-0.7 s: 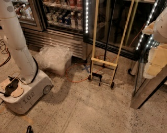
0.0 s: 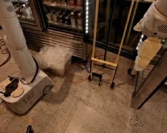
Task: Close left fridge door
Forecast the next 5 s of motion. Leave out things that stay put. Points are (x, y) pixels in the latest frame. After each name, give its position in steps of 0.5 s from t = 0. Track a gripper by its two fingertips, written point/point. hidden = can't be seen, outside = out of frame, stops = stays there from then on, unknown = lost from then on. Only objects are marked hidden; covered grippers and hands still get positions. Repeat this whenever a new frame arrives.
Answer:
steel-framed glass fridge door: (153, 61) (153, 61) (153, 61) (154, 63) (157, 68) (155, 73) (145, 58) (135, 43) (132, 42) (129, 43) (129, 48)
robot gripper with yellow fingers: (134, 28)/(137, 70) (129, 35)/(133, 72) (124, 42)/(128, 75) (122, 42)/(129, 73) (121, 41)/(129, 71) stops

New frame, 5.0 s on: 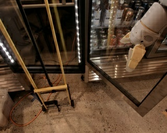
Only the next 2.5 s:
robot gripper with yellow fingers: (121, 41)/(129, 71) (121, 41)/(129, 71) (121, 41)/(129, 71) (121, 42)/(129, 71) (121, 45)/(129, 71) (120, 47)/(129, 71)

